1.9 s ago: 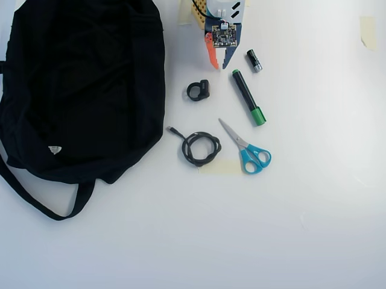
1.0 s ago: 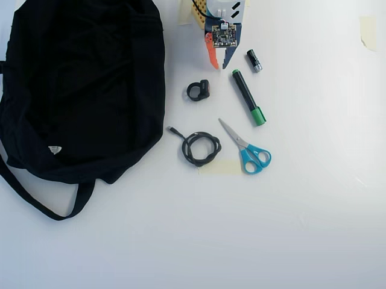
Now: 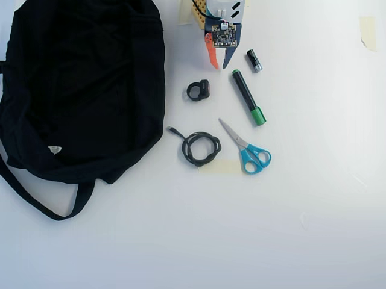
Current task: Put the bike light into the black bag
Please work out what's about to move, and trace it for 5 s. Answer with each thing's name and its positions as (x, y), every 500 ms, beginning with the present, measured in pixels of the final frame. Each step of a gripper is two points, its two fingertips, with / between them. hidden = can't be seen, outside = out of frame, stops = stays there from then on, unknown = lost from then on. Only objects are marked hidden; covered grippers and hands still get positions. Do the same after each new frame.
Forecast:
orange and blue gripper: (218, 69)/(224, 69) (223, 79)/(229, 79) (229, 92)/(236, 91) (235, 116)/(245, 116) (221, 153)/(232, 154) (219, 159)/(229, 160) (222, 132)/(232, 133) (226, 105)/(234, 105) (227, 83)/(235, 83) (218, 83)/(226, 83) (209, 83)/(217, 83)

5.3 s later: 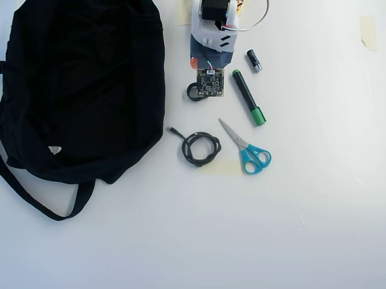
orange and blue gripper: (203, 82)/(211, 83) (198, 83)/(211, 84) (192, 83)/(211, 85) (187, 83)/(212, 85) (184, 84)/(209, 87) (186, 86)/(211, 89) (188, 88)/(212, 90) (191, 89)/(214, 91) (194, 91)/(216, 92) (198, 93)/(216, 94) (204, 95)/(215, 95)

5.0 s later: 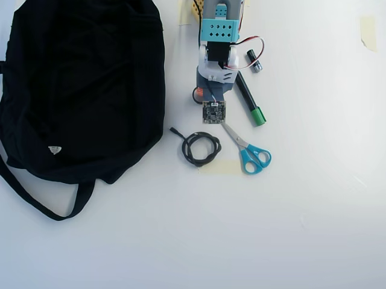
black bike light with ring strap: (204, 94) (202, 94) (197, 90) (187, 82) (177, 73) (141, 53) (100, 43) (84, 55) (82, 70) stops
orange and blue gripper: (204, 95)/(215, 95) (202, 94)/(213, 95) (196, 91)/(208, 93) (184, 84)/(198, 89) (172, 76)/(188, 85) (138, 53)/(150, 68) (100, 41)/(106, 59) (130, 53)/(140, 64) (192, 70)/(208, 72) (206, 70)/(216, 71) (221, 70)/(225, 70)

